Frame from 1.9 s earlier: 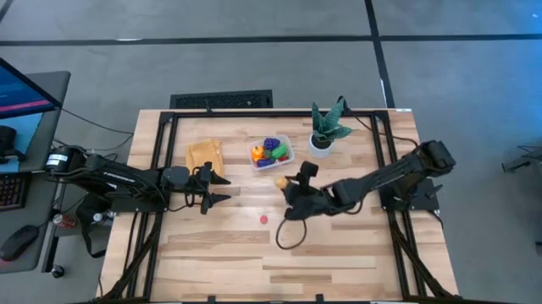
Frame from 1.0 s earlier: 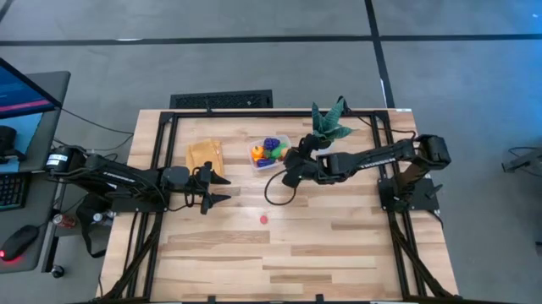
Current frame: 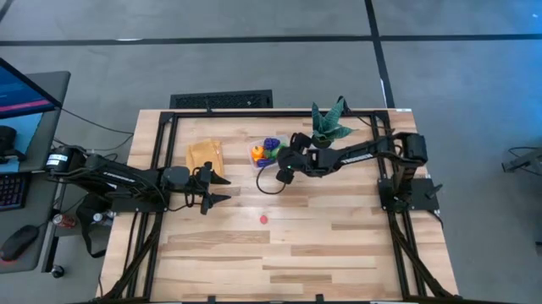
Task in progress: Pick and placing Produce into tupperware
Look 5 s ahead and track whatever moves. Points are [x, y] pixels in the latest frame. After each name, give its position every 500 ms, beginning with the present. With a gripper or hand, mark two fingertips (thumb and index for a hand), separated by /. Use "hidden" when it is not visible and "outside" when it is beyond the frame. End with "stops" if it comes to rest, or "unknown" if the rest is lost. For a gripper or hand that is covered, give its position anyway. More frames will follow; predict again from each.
robot's left gripper: [231, 184]/[231, 197] [231, 184]/[231, 197] [231, 183]/[231, 197] [231, 184]/[231, 196] [239, 196]/[236, 210] [260, 206]/[257, 220] [267, 211]/[265, 225] stops
robot's right gripper: [281, 157]/[286, 148] [280, 157]/[285, 147] [277, 159]/[283, 146] [284, 170]/[290, 156] [296, 222]/[298, 206] [314, 237]/[319, 220] [322, 241]/[326, 225] [320, 240]/[323, 223] [314, 250]/[309, 233] [306, 246]/[299, 230] [306, 245]/[299, 230]

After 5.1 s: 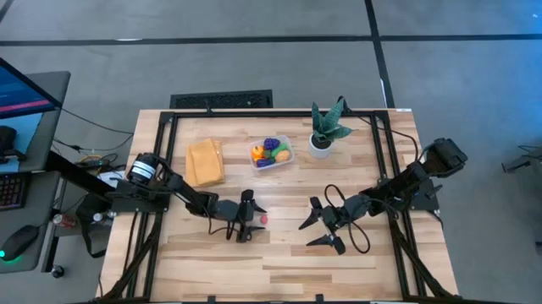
small red toy fruit: [263, 220] [263, 220] [263, 220] [264, 219] [264, 219] [265, 210] [268, 188] [263, 163] [259, 153] stops
robot's left gripper: [267, 213]/[265, 227] [266, 212]/[265, 226] [266, 214]/[265, 224] [266, 214]/[266, 222] [267, 217]/[266, 222] [268, 215]/[267, 221] [271, 192]/[272, 197] [265, 159]/[267, 164] [257, 146]/[260, 151] [257, 148]/[259, 153] [255, 149]/[258, 155]

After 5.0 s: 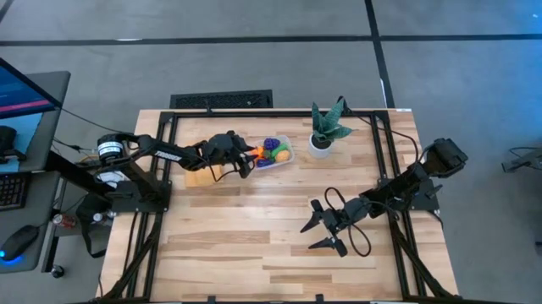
robot's left gripper: [255, 149]/[258, 155] [256, 139]/[260, 147] [247, 121]/[253, 130] [239, 125]/[243, 135] [225, 137]/[228, 147] [206, 144]/[209, 154] [206, 147]/[209, 156] [209, 158]/[211, 168] [212, 164]/[213, 174] stops
robot's right gripper: [308, 248]/[301, 233] [308, 247]/[300, 232] [298, 227]/[294, 213] [299, 203]/[294, 188] [312, 193]/[305, 178] [324, 185]/[318, 169] [331, 186]/[325, 170] [331, 187]/[325, 171] [338, 195]/[329, 180] [342, 192]/[335, 176] [340, 198]/[334, 182]

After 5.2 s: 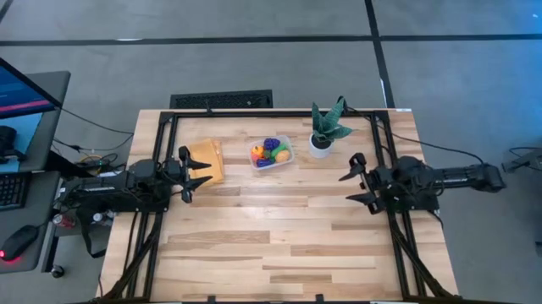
robot's left gripper: [212, 167]/[213, 177] [212, 167]/[213, 177] [212, 166]/[213, 176] [212, 167]/[213, 177] [213, 172]/[213, 183] stops

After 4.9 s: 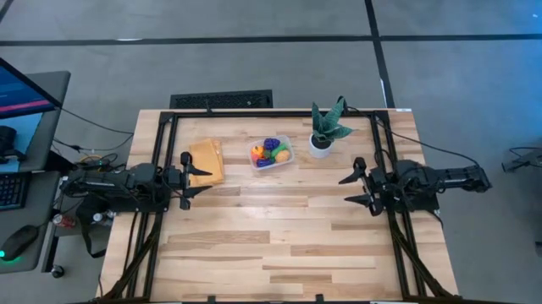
robot's right gripper: [344, 198]/[339, 183] [341, 196]/[337, 181] [340, 192]/[337, 178] [338, 196]/[335, 182] [338, 196]/[335, 182] [338, 196]/[335, 182] [336, 189]/[335, 176] stops

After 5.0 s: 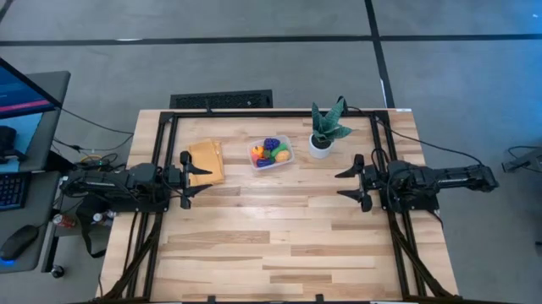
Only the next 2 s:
human hand: outside [0, 299]/[3, 285] [0, 250]/[11, 236] [0, 240]/[11, 228] [0, 242]/[6, 229]

